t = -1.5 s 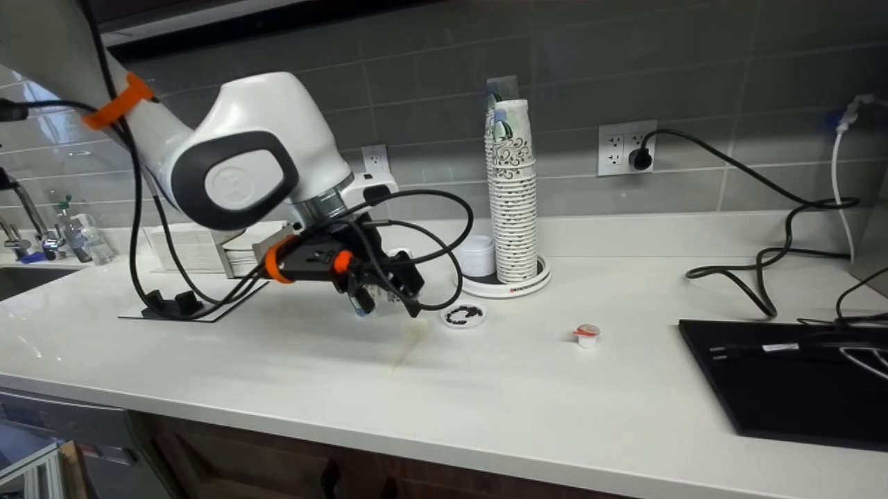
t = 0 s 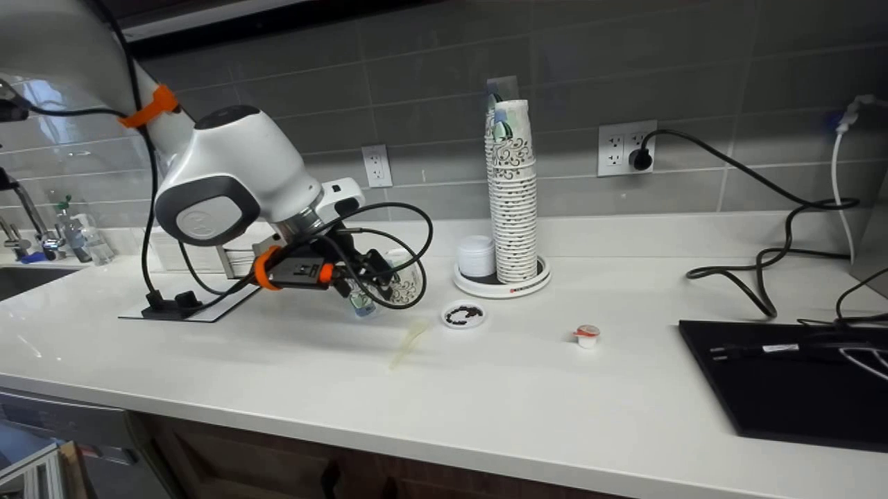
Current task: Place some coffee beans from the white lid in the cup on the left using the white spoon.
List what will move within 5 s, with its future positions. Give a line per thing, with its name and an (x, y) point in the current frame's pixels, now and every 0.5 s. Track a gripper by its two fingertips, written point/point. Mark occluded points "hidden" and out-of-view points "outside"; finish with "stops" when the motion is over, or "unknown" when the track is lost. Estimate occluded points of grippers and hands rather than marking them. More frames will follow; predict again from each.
white plastic spoon: (409, 344) (409, 344) (409, 344) (409, 344) (409, 344) hidden hidden hidden (393, 330) (402, 329) (411, 327)
gripper: (388, 296)/(349, 294) (410, 304)/(368, 299) (422, 335)/(377, 328) (424, 345)/(380, 338) (427, 344)/(389, 338) (417, 345)/(402, 343) (410, 342)/(404, 342) (403, 337)/(397, 336) (403, 328)/(397, 326) (401, 328)/(397, 325) (415, 328)/(411, 324)

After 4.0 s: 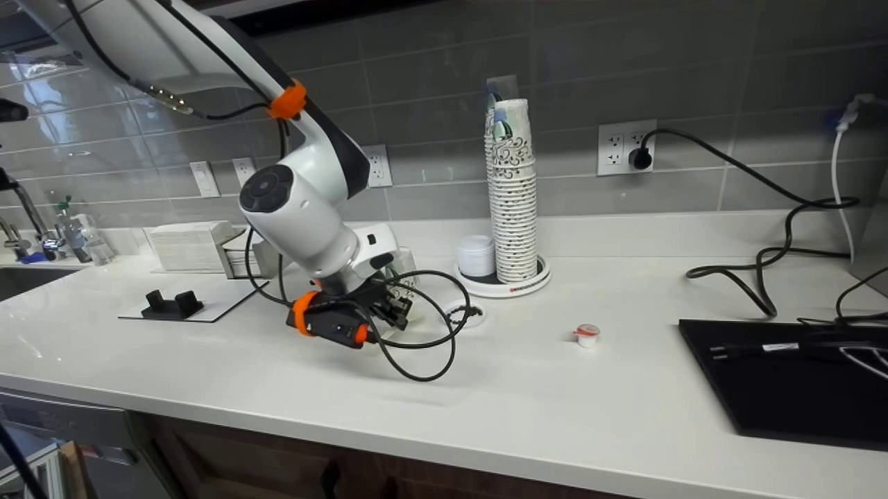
white plastic spoon: (393, 330) (402, 329) (411, 327) (411, 328) (413, 338) (418, 340) (422, 342) (424, 327) (421, 277) stops
gripper: (403, 328)/(397, 326) (401, 328)/(397, 325) (415, 328)/(411, 324) (417, 327)/(413, 324) (415, 338)/(411, 335) (423, 343)/(419, 340) (427, 342)/(423, 339) (429, 328)/(425, 326) (428, 282)/(424, 280) (428, 261)/(425, 260) (433, 264)/(429, 263)

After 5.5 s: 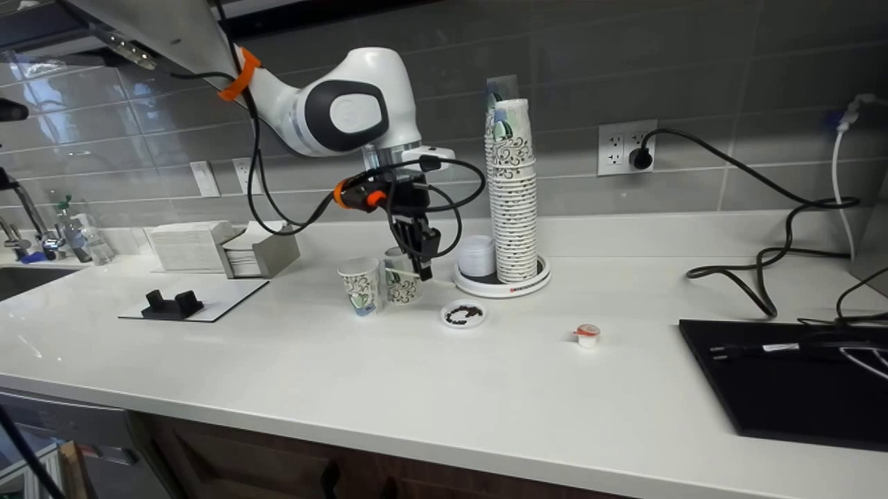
white plastic spoon: (423, 277) (424, 287) (428, 295) (433, 300) (436, 302) (439, 304) (442, 305) (446, 305) (450, 305) (451, 305) (460, 304)
gripper: (427, 279)/(424, 277) (427, 289)/(424, 287) (430, 299)/(426, 296) (437, 303)/(433, 300) (438, 303)/(434, 300) (440, 308)/(436, 305) (443, 310)/(440, 306) (446, 309)/(443, 305) (450, 309)/(447, 305) (452, 308)/(449, 305) (460, 306)/(457, 303)

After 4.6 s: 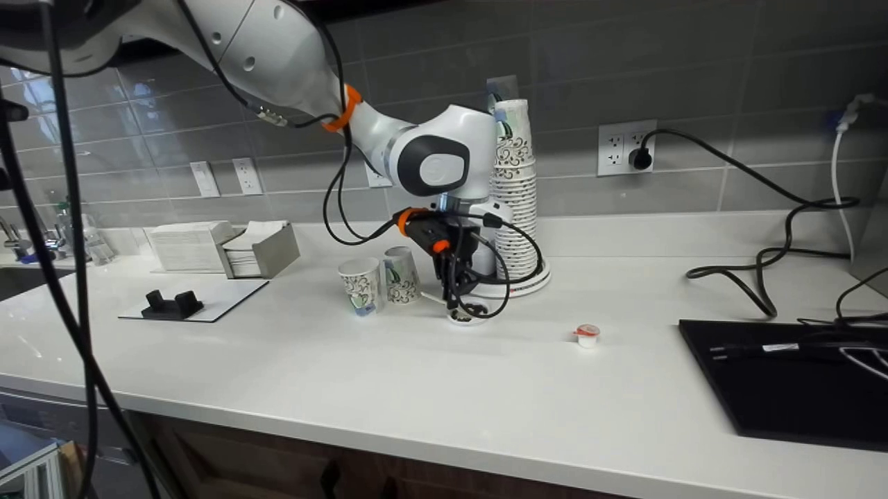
white plastic spoon: (451, 305) (463, 304) (466, 304) (470, 305) (471, 308) (471, 311) (470, 312) (464, 313) (458, 312) (447, 305) (410, 286)
white lid: (468, 313) (477, 311) (480, 310) (482, 309) (485, 309) (485, 309) (484, 309) stops
dark coffee beans: (477, 309) (486, 307) (490, 306) (493, 305) (494, 304) (493, 304) (492, 304) (486, 304) (480, 304) (469, 297) (434, 276)
gripper: (453, 309)/(449, 305) (462, 306)/(459, 303) (469, 305)/(465, 303) (472, 307)/(468, 304) (472, 311)/(468, 309) (472, 313)/(467, 311) (470, 313)/(466, 311) (464, 314)/(460, 312) (460, 313)/(456, 311) (450, 306)/(446, 304) (419, 287)/(414, 287)

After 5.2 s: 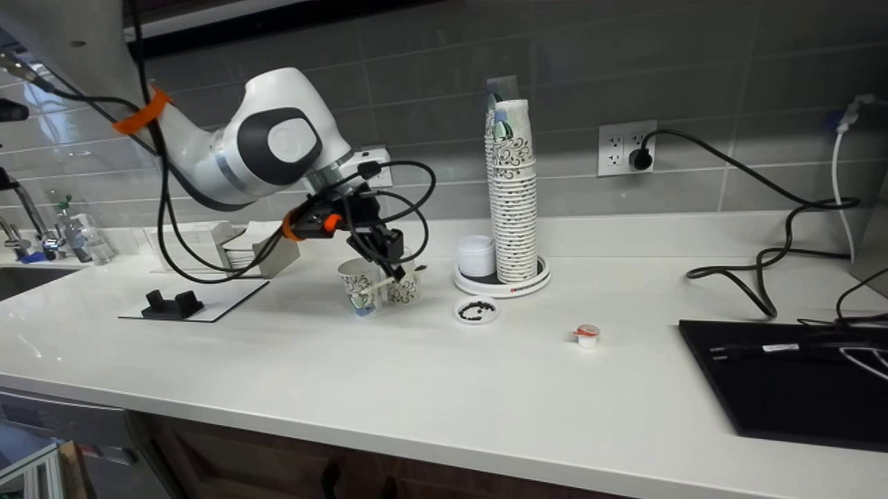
white plastic spoon: (395, 279) (352, 265) (341, 266) (340, 265) (340, 262) (342, 264) (344, 266) (348, 262) (347, 258) stops
dark coffee beans: (420, 268) (372, 255) (361, 258) (358, 255) (359, 254) hidden hidden hidden hidden hidden hidden
gripper: (400, 277)/(396, 276) (355, 264)/(350, 265) (346, 265)/(341, 266) (344, 263)/(339, 263) (346, 260)/(341, 261) (347, 262)/(342, 264) (348, 263)/(344, 266) (355, 259)/(352, 263) (345, 255)/(342, 260) (341, 247)/(338, 252) (350, 245)/(348, 251)

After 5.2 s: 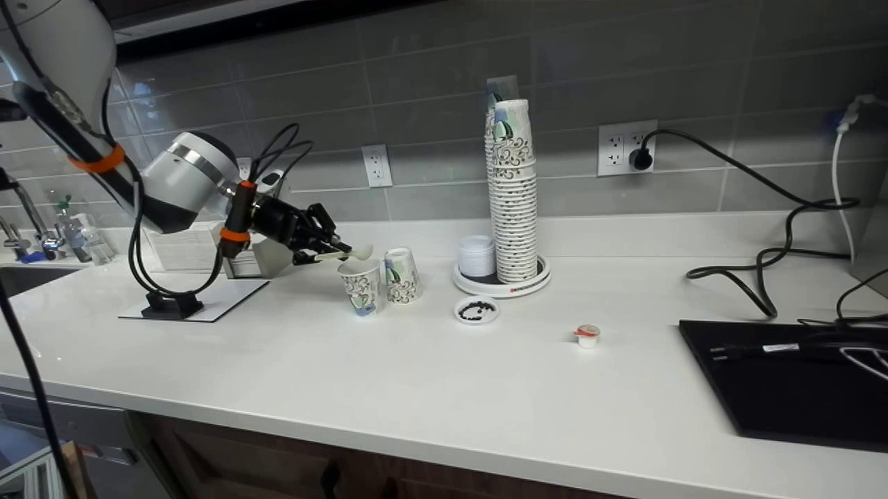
white plastic spoon: (346, 255) (343, 249) (336, 227) (354, 214) (365, 225) (367, 237) (382, 275) (405, 304) (434, 333) (445, 343) (452, 351)
gripper: (349, 250)/(347, 255) (347, 245)/(345, 251) (340, 225)/(338, 229) (359, 211)/(355, 213) (368, 223)/(364, 224) (370, 231)/(365, 231) (384, 277)/(380, 275) (408, 305)/(404, 302) (439, 338)/(435, 334) (453, 351)/(449, 347) (450, 340)/(433, 325)

